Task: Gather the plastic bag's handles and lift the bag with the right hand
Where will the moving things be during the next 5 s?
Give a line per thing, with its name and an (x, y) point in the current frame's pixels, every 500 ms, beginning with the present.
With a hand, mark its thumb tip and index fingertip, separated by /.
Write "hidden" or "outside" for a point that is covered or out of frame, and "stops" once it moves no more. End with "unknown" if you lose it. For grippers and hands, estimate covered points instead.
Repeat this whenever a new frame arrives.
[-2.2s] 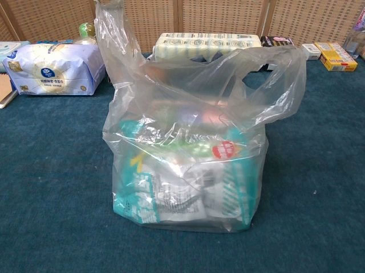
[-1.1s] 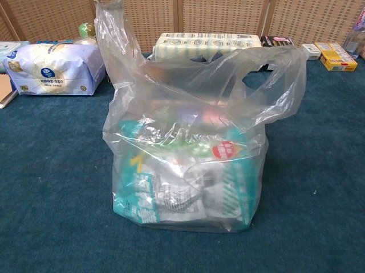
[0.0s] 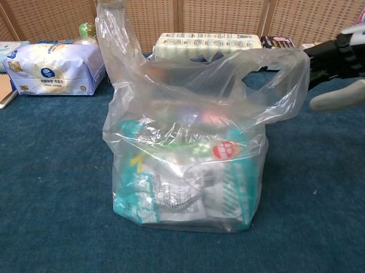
clear plastic bag of groceries: (192, 136) (188, 134) (188, 123) (194, 103) (198, 109) (196, 109) (199, 104) (201, 102) (200, 105) stops
right hand: (311, 105)/(274, 74) (260, 76)/(229, 69) (251, 0)/(216, 5) outside outside outside outside outside outside outside outside

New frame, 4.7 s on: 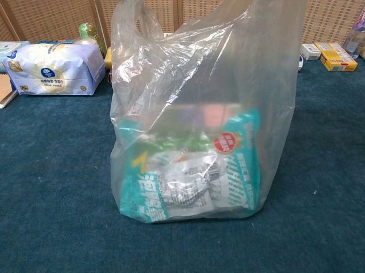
clear plastic bag of groceries: (201, 106) (201, 105) (203, 105) (206, 103) (204, 101) (204, 100) (207, 99) (208, 98) (211, 96) (211, 93) (208, 88)
left hand: outside outside (111, 23)/(132, 0) (148, 25)/(169, 7) outside (108, 37)/(107, 2) (124, 33)/(124, 0) (128, 28)/(132, 0) outside outside outside

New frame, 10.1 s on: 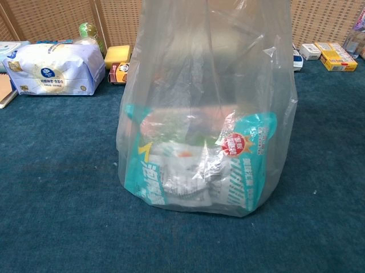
clear plastic bag of groceries: (207, 92) (208, 92) (209, 92) (208, 93) (206, 93) (202, 94) (200, 94) (199, 94) (199, 96) (198, 100) (197, 103)

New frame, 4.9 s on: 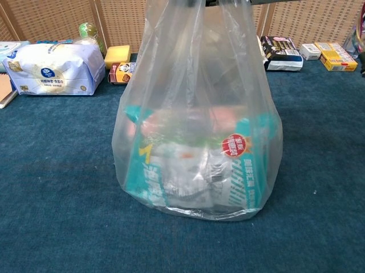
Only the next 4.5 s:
clear plastic bag of groceries: (197, 102) (197, 104) (196, 104) (194, 102) (190, 99) (188, 95) (190, 91) (200, 82) (234, 61) (238, 42)

